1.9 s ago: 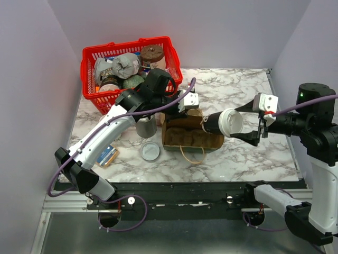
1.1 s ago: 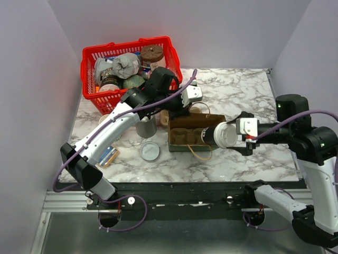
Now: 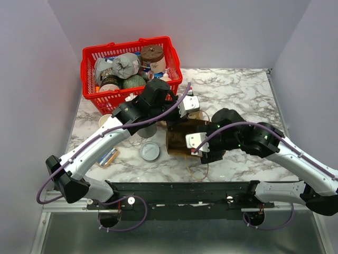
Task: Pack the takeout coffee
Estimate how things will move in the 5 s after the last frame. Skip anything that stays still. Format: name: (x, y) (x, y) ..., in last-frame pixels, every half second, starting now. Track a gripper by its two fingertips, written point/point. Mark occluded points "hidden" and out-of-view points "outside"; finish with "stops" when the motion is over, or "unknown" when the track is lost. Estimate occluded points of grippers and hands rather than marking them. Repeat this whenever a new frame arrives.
green paper bag: (195, 138) (198, 147) (199, 150) (201, 150) (203, 150) (205, 152) (205, 148) (204, 141) (203, 139) (204, 144) (206, 148)
robot's left gripper: (189, 120)/(189, 120) (194, 133)/(194, 133) (195, 124)/(195, 124) (195, 131)/(195, 131) (190, 123)/(194, 137) (194, 141)/(194, 142) (196, 133)/(196, 133) (195, 127)/(195, 127) (195, 117)/(195, 117) (192, 130)/(192, 130) (193, 129)/(195, 141)
robot's right gripper: (203, 154)/(200, 135) (206, 160)/(203, 142) (206, 160)/(204, 141) (209, 161)/(207, 143) (210, 161)/(209, 143) (213, 160)/(212, 142) (215, 151)/(218, 134) (211, 148)/(214, 131) (207, 143)/(209, 126) (211, 154)/(212, 136) (214, 157)/(216, 139)

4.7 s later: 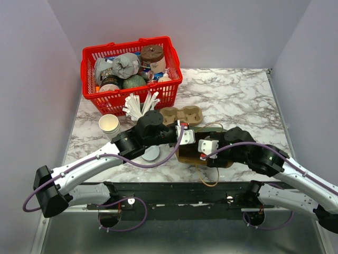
robot's left gripper: (193, 133)/(193, 133) (191, 129)/(194, 145) (195, 134)/(197, 148) (196, 135)/(197, 147) (197, 136)/(198, 142) (197, 136)/(198, 140) (198, 137)/(198, 137) (199, 138)/(199, 138) (199, 137)/(199, 137) (199, 135)/(199, 135) (199, 135)/(199, 135)
robot's right gripper: (212, 154)/(213, 137) (215, 158)/(217, 140) (216, 155)/(219, 138) (213, 153)/(217, 136) (213, 151)/(217, 135) (214, 151)/(218, 134) (214, 150)/(218, 134) (216, 150)/(220, 134) (216, 149)/(220, 133) (215, 146)/(218, 131) (215, 145)/(218, 130)

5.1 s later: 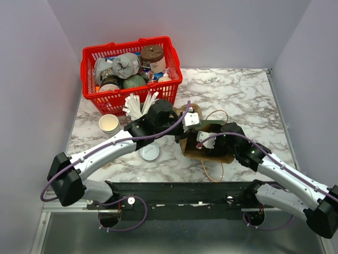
green paper bag: (208, 141) (207, 140) (207, 139) (207, 138) (207, 137) (209, 137) (210, 138) (211, 138) (213, 139) stops
robot's left gripper: (199, 134)/(199, 134) (199, 133)/(199, 133) (199, 132)/(199, 132) (199, 129)/(199, 129) (198, 127)/(198, 127) (199, 128)/(199, 128) (200, 131)/(200, 131) (201, 130)/(201, 130) stops
robot's right gripper: (214, 145)/(218, 129) (214, 144)/(218, 128) (215, 142)/(220, 127) (215, 141)/(220, 126) (215, 141)/(221, 126) (215, 144)/(220, 129) (212, 149)/(217, 131) (211, 147)/(216, 129) (211, 151)/(215, 132) (209, 150)/(213, 130) (213, 142)/(213, 142)

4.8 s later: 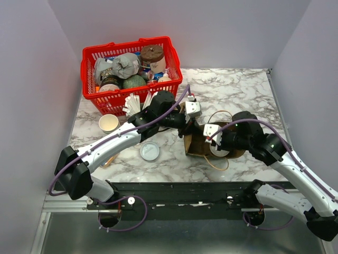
black coffee cup with white lid: (219, 146) (221, 146) (221, 139) stops
green paper bag: (214, 140) (216, 141) (216, 134) (216, 131) stops
robot's left gripper: (203, 131)/(203, 131) (205, 128)/(205, 129) (209, 108)/(212, 116) (201, 84)/(208, 98) (148, 85)/(157, 97) (146, 106)/(153, 115) (152, 89)/(159, 95) (152, 85)/(159, 92) (152, 86)/(159, 93) (154, 90)/(161, 96) (157, 93)/(159, 96)
robot's right gripper: (212, 142)/(212, 139) (215, 141)/(215, 141) (218, 132)/(218, 132) (222, 99)/(223, 98) (222, 80)/(241, 64) (215, 99)/(231, 83) (217, 102)/(232, 86) (215, 102)/(231, 86) stops

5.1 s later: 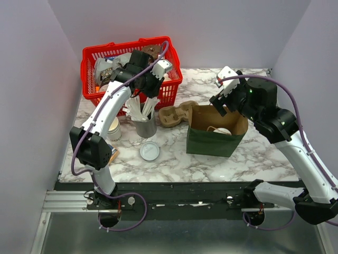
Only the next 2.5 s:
white wrapped straw: (147, 110) (146, 107) (134, 95) (174, 94) (197, 108) hidden
robot's left gripper: (157, 93)/(158, 95) (157, 89)/(157, 89) (144, 74)/(144, 74) (174, 74)/(174, 74) (199, 89)/(200, 90) (160, 54)/(173, 70)
robot's right gripper: (214, 99)/(230, 84) (214, 99)/(230, 83) (216, 89)/(233, 74) (237, 77)/(258, 67) (241, 83)/(263, 75) (240, 78)/(264, 69)

